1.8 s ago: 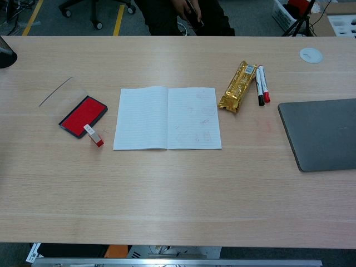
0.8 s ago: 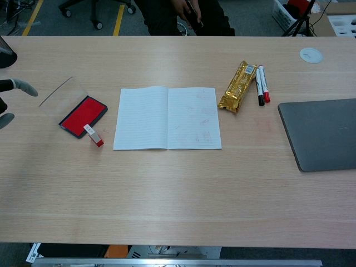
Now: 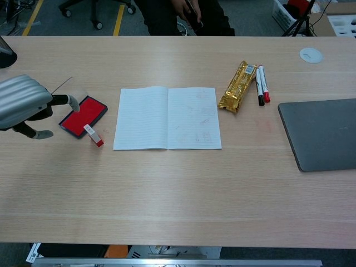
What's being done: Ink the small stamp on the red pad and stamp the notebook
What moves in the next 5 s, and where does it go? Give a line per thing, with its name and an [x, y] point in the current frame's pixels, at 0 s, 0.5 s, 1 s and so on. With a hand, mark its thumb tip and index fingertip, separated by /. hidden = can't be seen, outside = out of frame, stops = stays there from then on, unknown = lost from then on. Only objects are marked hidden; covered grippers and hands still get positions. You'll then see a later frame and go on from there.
small white and red stamp: [93, 135] [93, 135] [93, 135] [93, 135] [93, 135] [93, 135] [93, 135] [92, 136] [91, 137] [93, 136] [92, 121]
silver robot hand: [52, 133]/[78, 111] [63, 135]/[81, 118] [76, 131]/[92, 121] [82, 131]/[96, 123] [83, 134]/[96, 126] [84, 138]/[97, 130] [84, 138]/[96, 131] [85, 136]/[94, 132] [86, 136]/[93, 134] [87, 134]/[95, 132] [86, 119]/[94, 117]

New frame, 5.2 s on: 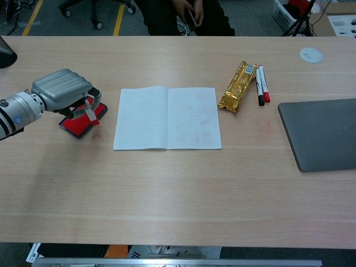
small white and red stamp: [91, 113] [88, 110] [86, 108] [86, 110] [85, 110] [84, 111] [87, 111] [107, 116] [131, 128] [130, 130] [130, 133]
silver robot hand: [86, 111]/[93, 109] [83, 107]/[90, 105] [82, 105]/[89, 104] [81, 106]/[87, 105] [81, 107]/[87, 106] [79, 109]/[86, 107] [82, 107]/[89, 106] [100, 113]/[109, 112] [125, 124]/[133, 124] [126, 127]/[133, 127] [125, 130]/[132, 129]

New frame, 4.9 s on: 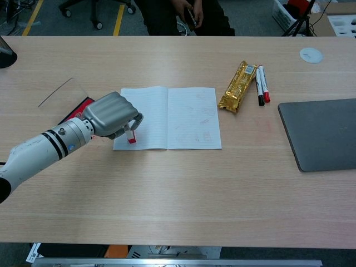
small white and red stamp: [130, 132] [130, 133] [130, 133] [128, 135] [103, 118] [92, 133] [84, 140] [81, 142] stops
silver robot hand: [125, 130]/[132, 129] [126, 130]/[132, 130] [126, 131]/[132, 130] [123, 132]/[131, 131] [97, 116]/[106, 113] [85, 132]/[93, 129] [77, 139]/[85, 137] [75, 141]/[83, 139] [73, 141]/[82, 137] [66, 130]/[78, 122] [17, 101]/[30, 80]

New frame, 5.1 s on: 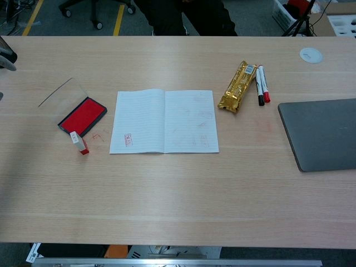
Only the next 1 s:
robot's left hand: [6, 83] outside outside

